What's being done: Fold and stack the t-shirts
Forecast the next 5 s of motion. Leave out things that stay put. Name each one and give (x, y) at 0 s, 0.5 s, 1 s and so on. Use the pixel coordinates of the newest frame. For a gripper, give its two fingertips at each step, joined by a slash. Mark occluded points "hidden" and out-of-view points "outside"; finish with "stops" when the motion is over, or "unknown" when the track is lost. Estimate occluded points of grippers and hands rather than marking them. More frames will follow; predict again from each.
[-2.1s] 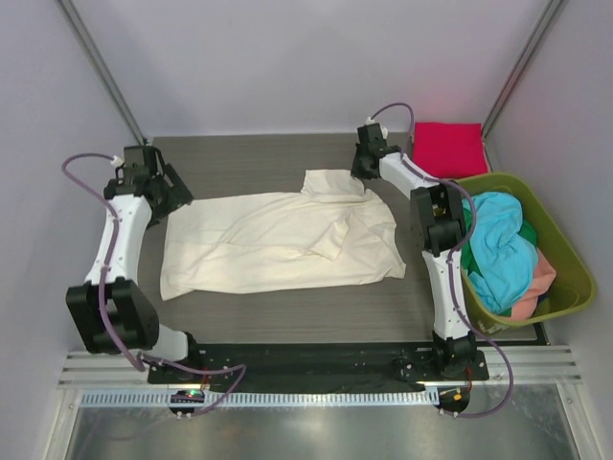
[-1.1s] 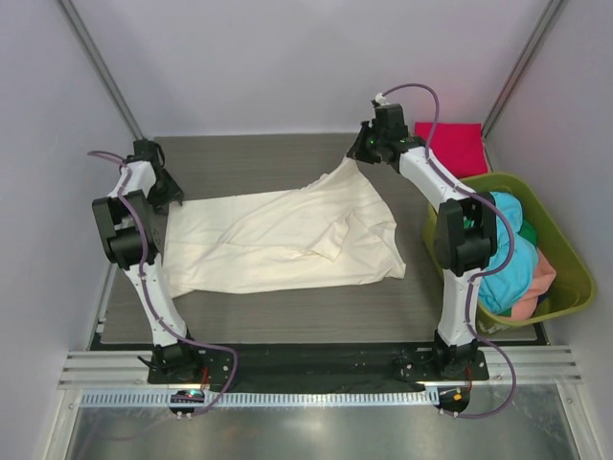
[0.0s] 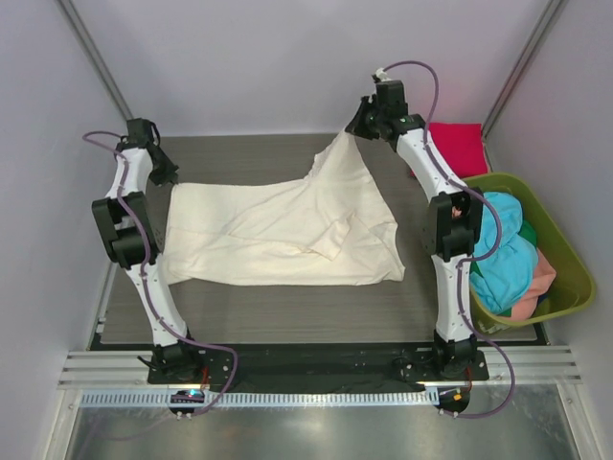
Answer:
cream t-shirt: (289, 224) (287, 222) (286, 234) (284, 244) (284, 242) (287, 237) (300, 239) (299, 238) (300, 238) (300, 238) (294, 235)
robot's left gripper: (177, 183)/(177, 183) (164, 175)/(164, 175) (165, 196)/(165, 196) (141, 228)/(157, 208) (189, 230)/(207, 215) (219, 257)/(235, 246) (308, 308)/(327, 302) (283, 277)/(312, 272) (222, 255)/(259, 253) (196, 249)/(236, 250) (194, 248)/(233, 248)
robot's right gripper: (348, 130)/(348, 131) (353, 153)/(354, 153) (369, 175)/(369, 175) (378, 228)/(403, 238) (341, 239)/(368, 245) (329, 200)/(354, 208) (298, 161)/(322, 165) (275, 158)/(296, 156) (302, 132)/(331, 133) (304, 185)/(332, 183) (275, 177)/(300, 174)

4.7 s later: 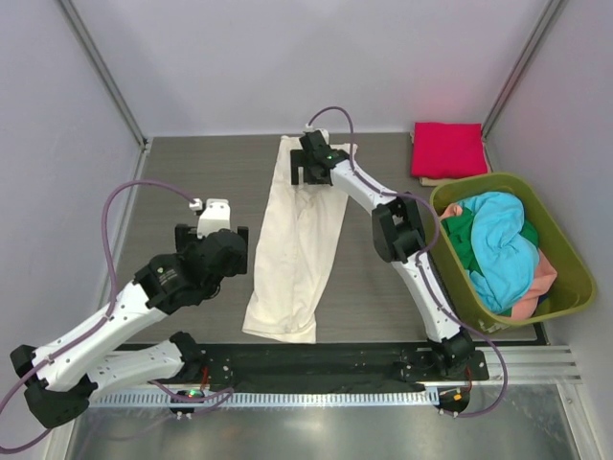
cream t-shirt: (300, 238) (291, 233) (288, 232) (288, 232) (288, 232) (288, 232) (288, 224) (289, 205) (289, 197) stops
robot's left gripper: (197, 249)/(237, 250) (194, 248)/(233, 248) (215, 265)/(251, 264) (234, 313)/(263, 309) (242, 322)/(263, 317) (254, 324)/(255, 324) (250, 303)/(250, 303) (249, 248)/(249, 248) (253, 203)/(253, 203) (256, 193)/(256, 193) (233, 173)/(257, 162)
robot's right gripper: (295, 182)/(322, 181) (274, 179)/(298, 173) (297, 171)/(327, 168) (327, 305)/(350, 304) (312, 325)/(323, 324) (319, 323)/(319, 323) (327, 312)/(327, 312) (329, 241)/(330, 241) (328, 203)/(328, 203) (325, 194)/(326, 194) (324, 173)/(347, 177)

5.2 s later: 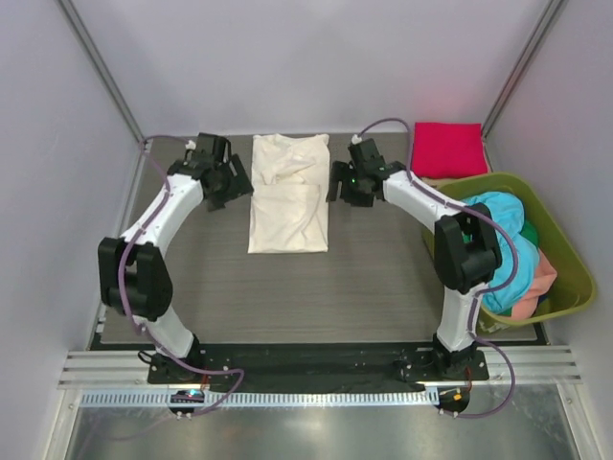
cream t-shirt: (289, 195) (289, 195) (289, 195) (289, 195) (290, 201) (291, 222) (291, 238) (293, 235) (291, 230) stops
robot's left gripper: (227, 205)/(251, 193) (231, 256)/(254, 243) (241, 261)/(257, 250) (249, 252)/(256, 248) (253, 251)/(253, 251) (247, 260)/(247, 260) (246, 236)/(246, 235) (250, 204)/(250, 204) (245, 197)/(245, 197) (248, 192)/(251, 189) (232, 199)/(247, 190)
robot's right gripper: (327, 201)/(350, 205) (318, 246)/(336, 249) (322, 249)/(328, 250) (323, 250)/(326, 250) (328, 254)/(328, 254) (333, 267)/(333, 267) (344, 235)/(344, 235) (343, 205)/(343, 205) (332, 194)/(332, 194) (329, 194)/(334, 194) (333, 197)/(353, 199)

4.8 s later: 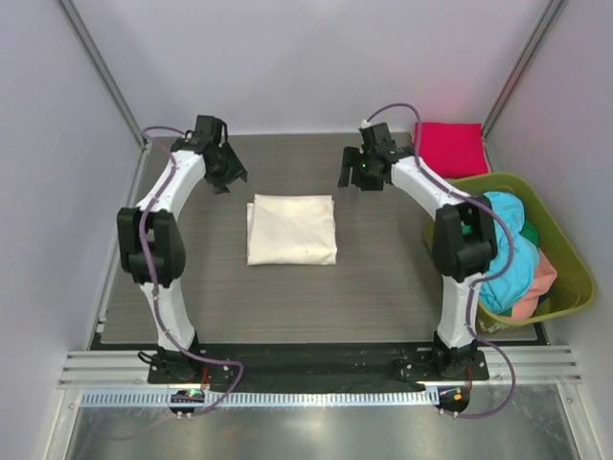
cream t-shirt: (292, 230) (292, 230) (292, 232) (292, 233) (292, 233) (291, 233) (301, 227) (371, 181) (418, 153) (430, 134) (440, 127)
robot's left gripper: (232, 190)/(246, 180) (261, 232)/(273, 225) (262, 255)/(273, 249) (231, 214)/(256, 208) (202, 246)/(230, 243) (201, 245)/(228, 243) (200, 245)/(227, 242) (203, 244)/(230, 242) (205, 245)/(232, 243) stops
robot's right gripper: (338, 186)/(359, 189) (311, 235)/(316, 237) (317, 258)/(324, 260) (322, 203)/(344, 206) (323, 201)/(342, 206) (319, 212)/(323, 213) (326, 203)/(327, 203) (396, 145)/(397, 145) (434, 117)/(435, 117) (445, 98)/(446, 98) (455, 92)/(456, 91)

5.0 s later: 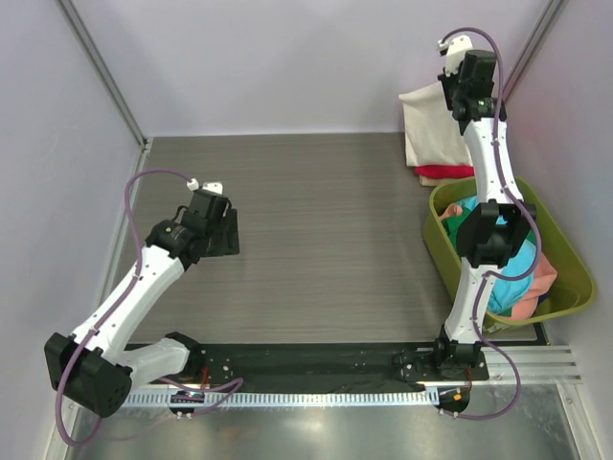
cream t-shirt: (440, 126) (440, 136) (442, 142) (443, 143) (443, 143) (443, 143) (443, 143) (443, 143) (446, 144) stops
robot's right gripper: (455, 92)/(456, 92) (459, 102)/(460, 102) (467, 102)/(499, 100) (436, 75)/(471, 79) (372, 145)/(401, 150) (487, 141)/(512, 160) (469, 161)/(490, 178) (475, 165)/(478, 167) (485, 160)/(486, 161) (484, 148)/(504, 167) (477, 109)/(503, 129)

